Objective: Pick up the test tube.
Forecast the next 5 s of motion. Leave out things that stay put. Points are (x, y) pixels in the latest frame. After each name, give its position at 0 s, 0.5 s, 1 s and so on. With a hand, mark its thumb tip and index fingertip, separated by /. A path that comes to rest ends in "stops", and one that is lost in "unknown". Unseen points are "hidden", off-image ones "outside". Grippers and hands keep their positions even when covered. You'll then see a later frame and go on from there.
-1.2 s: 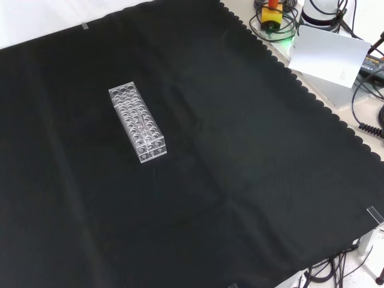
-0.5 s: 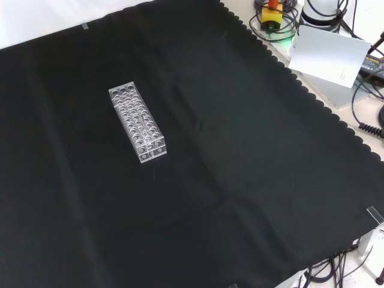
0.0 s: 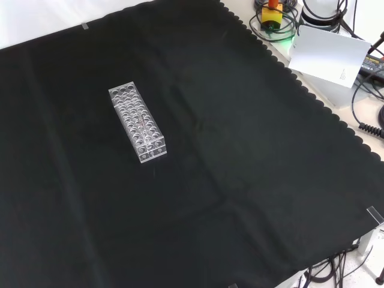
robot hand: outside outside (175, 36)/(117, 30) (166, 59)/(111, 58) (158, 85)/(110, 88) (158, 102)/(116, 108) (157, 112)/(120, 118) (153, 117)/(122, 122) (147, 120)/(125, 122) (143, 122)/(127, 124) (142, 124)/(128, 125)

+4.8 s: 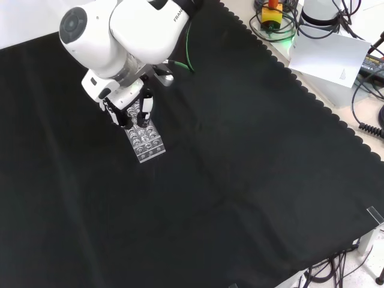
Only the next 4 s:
clear glass test tube: (139, 131) (138, 128) (138, 121) (138, 113) (130, 104) (128, 88) (130, 73) (134, 66) (138, 62)
robot hand: (142, 124)/(128, 126) (142, 123)/(128, 124) (143, 114)/(129, 114) (143, 106)/(129, 104) (136, 97)/(122, 95) (134, 82)/(119, 80) (137, 67)/(120, 64) (142, 60)/(124, 56) (146, 56)/(127, 52)

